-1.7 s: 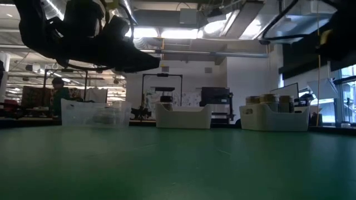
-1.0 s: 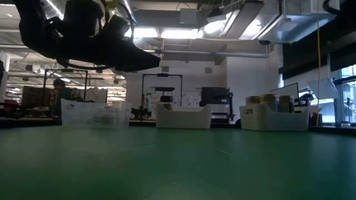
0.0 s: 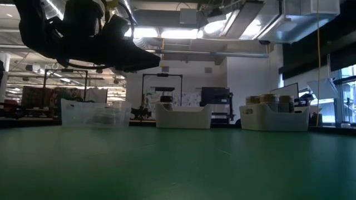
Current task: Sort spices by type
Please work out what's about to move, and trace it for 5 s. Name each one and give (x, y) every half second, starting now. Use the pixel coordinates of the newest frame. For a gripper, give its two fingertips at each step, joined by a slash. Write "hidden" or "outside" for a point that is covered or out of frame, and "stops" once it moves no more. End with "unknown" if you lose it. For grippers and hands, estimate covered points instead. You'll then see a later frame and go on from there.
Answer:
small glass spice jar: hidden hidden hidden (354, 123) (350, 123) (346, 124) (343, 124) (343, 124) (341, 124) (329, 123) (301, 123)
robot's right gripper: outside outside outside (345, 125)/(353, 124) (318, 126)/(329, 126) (312, 93)/(314, 93) outside outside outside outside (313, 119)/(312, 116)

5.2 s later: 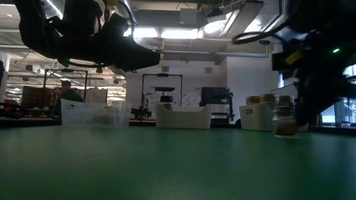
small glass spice jar: (285, 122) (260, 122) (236, 121) (211, 121) (211, 121) (205, 111) (171, 73) (134, 86) (97, 99) (93, 105) (89, 110)
robot's left gripper: (159, 62)/(160, 57) (159, 62)/(160, 58) (173, 70)/(175, 65) (207, 98)/(214, 95) (213, 116)/(221, 115) (214, 109)/(219, 109) (170, 66)/(175, 65) (117, 77)/(122, 78) (97, 95)/(105, 96) (93, 102)/(102, 103) (93, 101)/(104, 103)
robot's right gripper: (299, 125)/(298, 120) (242, 121)/(242, 116) (242, 115)/(243, 110) (262, 133)/(263, 129) (259, 131)/(261, 127) (259, 131)/(261, 127) (257, 130)/(260, 126) (256, 127)/(259, 124) stops

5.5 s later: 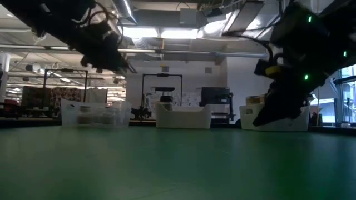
tall jar of yellowish spice: hidden hidden hidden hidden hidden hidden hidden hidden hidden (285, 82) (216, 78)
robot's left gripper: (120, 70)/(127, 68) (139, 68)/(145, 63) (161, 63)/(166, 54) (200, 64)/(209, 55) (202, 67)/(211, 57) (201, 68)/(211, 57) (201, 68)/(211, 58) (201, 68)/(211, 58) (181, 49)/(189, 41) (143, 53)/(149, 50) (132, 73)/(139, 72)
robot's right gripper: (255, 124)/(257, 121) (276, 62)/(273, 67) outside outside outside outside outside outside outside (295, 73)/(286, 69) (220, 75)/(221, 71)

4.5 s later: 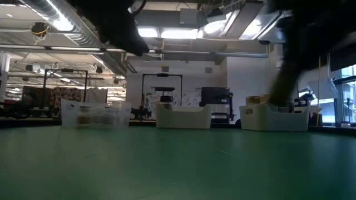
tall jar of yellowish spice: (285, 82) (216, 78) (205, 86) (199, 101) (197, 111) hidden hidden hidden hidden hidden hidden
robot's left gripper: (143, 53)/(149, 50) (132, 73)/(139, 72) (126, 85)/(134, 83) (128, 85)/(135, 85) (129, 85)/(137, 86) (129, 85)/(137, 86) (129, 85)/(137, 85) (146, 64)/(153, 60) (166, 45)/(172, 37) (176, 44)/(183, 34) (178, 43)/(185, 35)
robot's right gripper: (295, 73)/(286, 69) (220, 75)/(221, 71) (201, 72)/(204, 69) (199, 96)/(202, 93) (198, 109)/(200, 105) (200, 84)/(203, 78) (213, 59)/(212, 58) (274, 50)/(259, 57) outside/(349, 55) outside outside

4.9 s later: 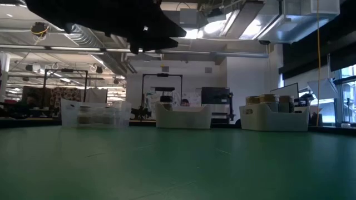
dark rectangular spice tin: hidden hidden hidden hidden hidden (352, 92) (296, 98) (263, 103) (254, 112) stops
robot's left gripper: (178, 43)/(185, 34) (178, 43)/(185, 35) (178, 44)/(185, 35) (178, 44)/(185, 35) (178, 44)/(185, 35) (176, 50)/(183, 42) (160, 83)/(166, 80) (152, 87)/(156, 83) (149, 85)/(152, 80) (166, 61)/(170, 52) (184, 54)/(192, 42)
robot's right gripper: outside outside outside outside outside outside (304, 92)/(286, 87) (271, 96)/(261, 96) (264, 94)/(253, 97) (341, 75)/(308, 78) outside/(340, 120)

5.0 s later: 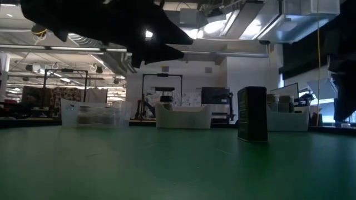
robot's left gripper: (184, 54)/(192, 42) (191, 56)/(204, 40) (240, 72)/(263, 56) (249, 85)/(276, 64) (247, 90)/(271, 80) (249, 101)/(270, 96) (248, 69)/(265, 59) outside outside outside outside
robot's right gripper: outside/(340, 120) outside/(337, 121) outside/(332, 119) (355, 131)/(328, 117) (353, 130)/(326, 116) (352, 130)/(325, 116) (347, 128)/(322, 114) (331, 119)/(312, 107) (312, 105)/(301, 97) (307, 101)/(299, 96) (307, 102)/(299, 97)

